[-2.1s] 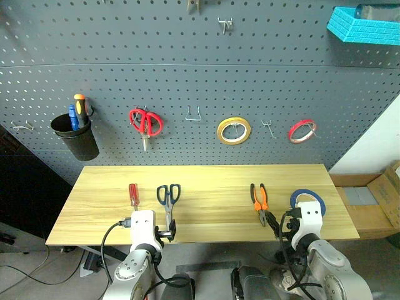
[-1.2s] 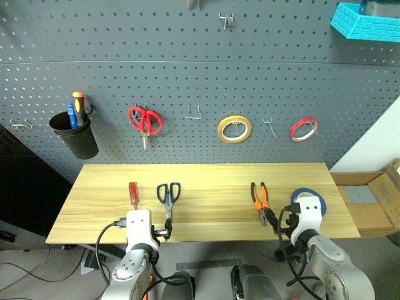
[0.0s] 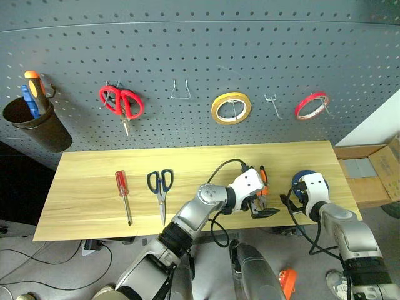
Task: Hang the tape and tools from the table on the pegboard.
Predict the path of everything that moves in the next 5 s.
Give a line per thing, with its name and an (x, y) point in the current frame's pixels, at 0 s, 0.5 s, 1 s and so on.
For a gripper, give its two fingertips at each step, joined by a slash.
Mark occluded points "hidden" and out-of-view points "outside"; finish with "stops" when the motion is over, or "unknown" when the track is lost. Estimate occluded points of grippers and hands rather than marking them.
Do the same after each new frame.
blue tape roll: (310, 186) (310, 181) (309, 179) (300, 166) (290, 150) (279, 134) (268, 133) (269, 127) (268, 121) (267, 118) (268, 117)
orange and black pliers: (260, 187) (259, 185) (259, 184) (259, 189) (259, 194) (259, 200) (258, 200) (259, 197) (261, 192) (262, 190) (252, 182)
blue-handled scissors: (161, 192) (159, 191) (158, 191) hidden hidden hidden (166, 202) (166, 199) (164, 194) stops
red-handled screwdriver: (124, 194) (121, 194) (119, 194) (123, 196) (129, 198) (134, 201) (134, 202) (131, 200) (128, 196) stops
left gripper: (264, 181)/(280, 210) (276, 184)/(288, 212) (272, 181)/(284, 208) (254, 174)/(270, 196) (233, 166)/(252, 184) (212, 157)/(234, 172) (209, 181)/(229, 198) (204, 197)/(220, 220) (200, 201)/(216, 225) (198, 204)/(215, 227) (194, 203)/(213, 224)
right gripper: (280, 195)/(306, 186) (290, 181)/(312, 179) (294, 182)/(302, 181) (285, 173)/(292, 170) (274, 161)/(281, 157) (263, 149)/(270, 144) (252, 169)/(272, 164) (250, 180)/(273, 178) (251, 184)/(272, 182) (254, 186)/(269, 183) (244, 180)/(259, 177)

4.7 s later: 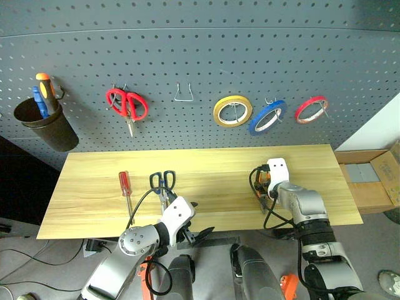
blue tape roll: (267, 118) (269, 117) (276, 118) (283, 118) (285, 117) (285, 116) (288, 114) (286, 114) (278, 114) (270, 114) (271, 113)
orange and black pliers: (262, 190) (246, 177) (217, 99) (206, 51) (205, 47) (204, 56) (206, 67) (200, 72) (194, 76) (188, 79) (186, 77)
blue-handled scissors: (163, 192) (163, 192) (167, 190) (169, 189) (169, 188) (168, 187) (169, 185) (167, 185) (165, 187) stops
red-handled screwdriver: (126, 194) (125, 194) hidden (135, 189) (135, 189) (134, 187) (134, 184) (132, 185) (130, 187) (128, 188) (127, 189)
left gripper: (198, 204)/(215, 227) (191, 202)/(211, 222) (164, 166)/(193, 178) (155, 129)/(187, 139) (161, 115)/(191, 126) (160, 114)/(189, 126) (153, 116)/(182, 126) (153, 114)/(182, 124) (143, 150)/(176, 155) (139, 188)/(171, 190) (144, 191)/(172, 192)
right gripper: (256, 185)/(267, 183) (237, 176)/(253, 172) (203, 98)/(232, 90) (188, 48)/(223, 39) (186, 42)/(221, 33) (187, 52)/(220, 43) (188, 68)/(220, 57) (199, 86)/(230, 66) (214, 160)/(233, 130) (219, 211)/(227, 178) (217, 212)/(223, 180)

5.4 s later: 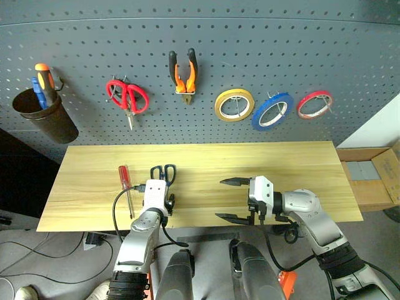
blue tape roll: (273, 111) (275, 113) (283, 116) (279, 121) (276, 124) (275, 126) (273, 122) (275, 112) (279, 107) (282, 108) (286, 108)
orange and black pliers: (184, 76) (188, 77) (197, 78) (198, 85) (199, 90) (198, 93) (194, 88) (188, 74) (188, 65) (192, 65) (195, 64)
blue-handled scissors: (164, 186) (159, 180) (153, 173) (146, 152) (140, 135) (141, 123) (141, 112) (131, 101) (127, 96) (129, 94) (131, 93)
left gripper: (148, 193)/(173, 194) (150, 189)/(160, 190) (143, 184)/(148, 186) (137, 165)/(142, 166) (136, 151)/(141, 152) (126, 153)/(144, 153) (107, 173)/(144, 172) (99, 181)/(134, 178) (103, 176)/(133, 174) (113, 180)/(130, 180) (123, 184)/(127, 186)
right gripper: (215, 214)/(219, 182) (213, 204)/(220, 172) (211, 191)/(221, 159) (207, 172)/(221, 142) (204, 158)/(220, 128) (205, 163)/(220, 132) (192, 189)/(204, 155) (167, 206)/(176, 168) (167, 204)/(176, 167) (171, 194)/(182, 160) (175, 184)/(189, 154)

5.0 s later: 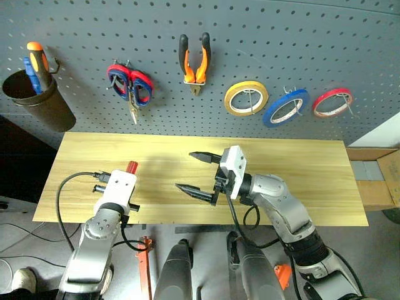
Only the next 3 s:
blue tape roll: (286, 108) (287, 111) (283, 114) (281, 115) (280, 115) (279, 117) (277, 119)
orange and black pliers: (195, 64) (200, 68) (199, 72) (199, 75) (198, 75) (197, 77) (198, 81)
blue-handled scissors: (131, 93) (137, 95) (139, 99) (140, 101) (139, 101) (140, 102) (143, 106)
red-handled screwdriver: (125, 186) (92, 121) (58, 63) (36, 39) (42, 65) (54, 82) (57, 87)
left gripper: (123, 184)/(127, 186) (89, 119)/(95, 120) (54, 59)/(61, 60) (32, 35)/(39, 35) (23, 60)/(47, 57) (14, 83)/(66, 75) (26, 119)/(87, 109)
right gripper: (175, 184)/(189, 154) (165, 150)/(187, 125) (154, 129)/(181, 106) (148, 118)/(176, 96) (147, 122)/(175, 98) (166, 135)/(191, 110) (202, 159)/(224, 133)

